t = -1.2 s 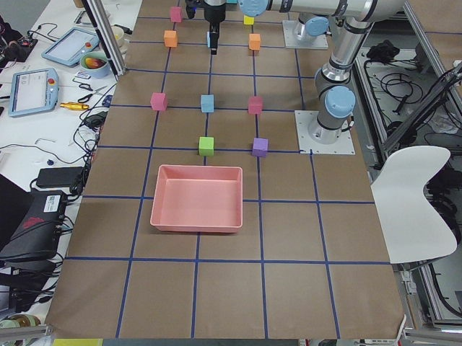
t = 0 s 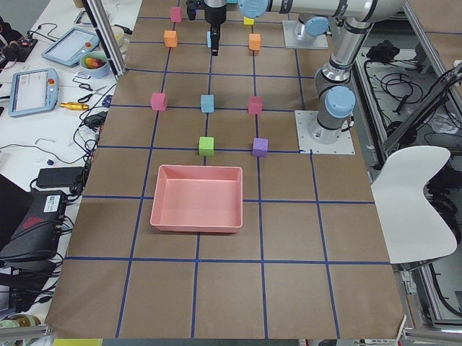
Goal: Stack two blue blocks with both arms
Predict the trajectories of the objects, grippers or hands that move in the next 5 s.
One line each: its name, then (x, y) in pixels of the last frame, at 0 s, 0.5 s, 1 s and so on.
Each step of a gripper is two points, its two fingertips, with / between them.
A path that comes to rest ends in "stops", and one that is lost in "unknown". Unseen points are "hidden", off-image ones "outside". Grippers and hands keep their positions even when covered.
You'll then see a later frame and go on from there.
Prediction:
light blue block: (207, 103) (207, 103) (207, 103) (207, 103) (207, 103) (207, 103) (207, 103) (207, 103) (206, 101) (203, 94) (200, 87)
light blue block: (212, 40) (212, 40) (212, 40) (212, 40) hidden hidden hidden hidden hidden hidden (207, 69)
right gripper: (214, 55)/(215, 48) (214, 59)/(215, 51) (214, 63)/(215, 55) (213, 70)/(214, 62) (210, 85)/(211, 78) (206, 101)/(207, 93) (205, 107)/(206, 99) (204, 108)/(205, 101) (203, 105)/(204, 99) (200, 98)/(201, 92) (197, 90)/(198, 85)
left gripper: outside outside outside outside outside (205, 35)/(206, 30) (202, 45)/(203, 40) (201, 56)/(202, 51) (202, 60)/(203, 55) (203, 58)/(203, 52) (203, 55)/(204, 48)

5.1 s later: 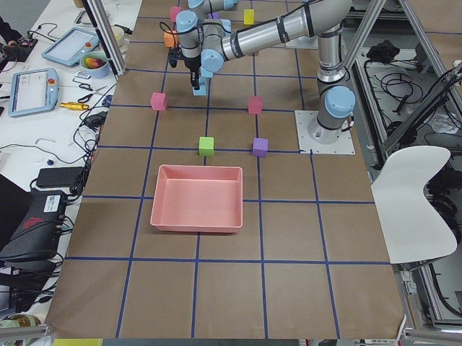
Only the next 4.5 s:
light blue block: (199, 86) (201, 68) (205, 60) stops
right gripper: (196, 89)/(197, 84) (198, 71)/(199, 66) (202, 63)/(203, 58) (204, 63)/(204, 57) (205, 65)/(206, 58) (205, 63)/(205, 55) (204, 56)/(205, 49) (206, 53)/(207, 45) (211, 55)/(212, 47) (216, 57)/(217, 49)
left gripper: (203, 55)/(204, 48) (205, 37)/(206, 30) outside outside outside outside outside outside outside outside

